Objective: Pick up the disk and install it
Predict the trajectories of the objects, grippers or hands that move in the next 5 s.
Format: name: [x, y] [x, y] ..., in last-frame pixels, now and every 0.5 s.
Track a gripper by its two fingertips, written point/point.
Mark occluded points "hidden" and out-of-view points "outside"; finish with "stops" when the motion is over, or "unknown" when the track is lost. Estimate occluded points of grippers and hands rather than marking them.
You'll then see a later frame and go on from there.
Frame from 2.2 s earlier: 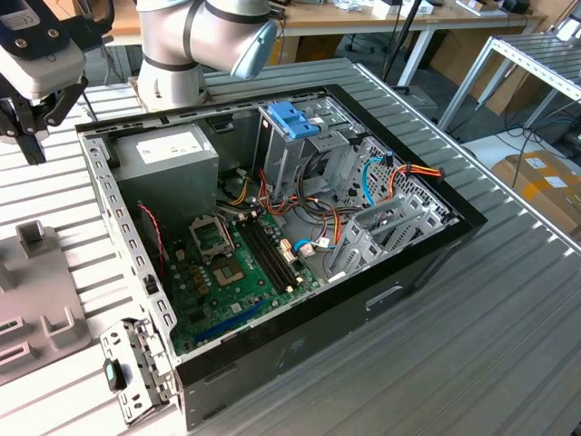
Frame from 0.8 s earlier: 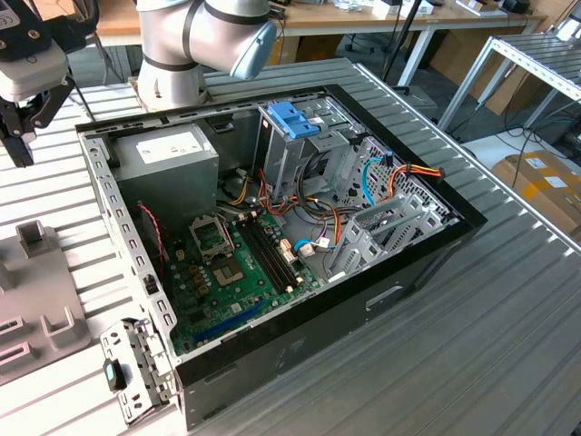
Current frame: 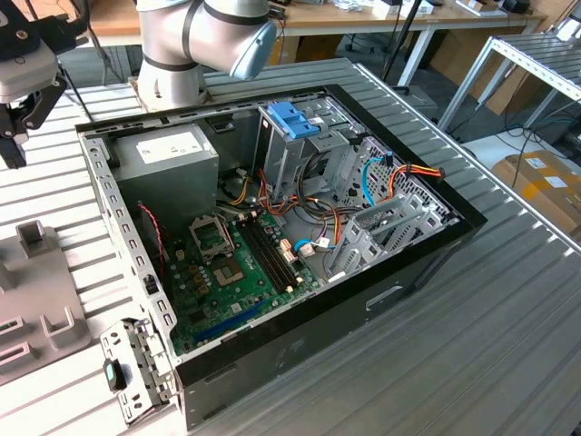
gripper: [20, 167]/[20, 168] [15, 168]/[15, 169] [12, 169]/[11, 169] [8, 170]/[8, 170] [4, 171]/[3, 171] outside outside outside outside outside outside

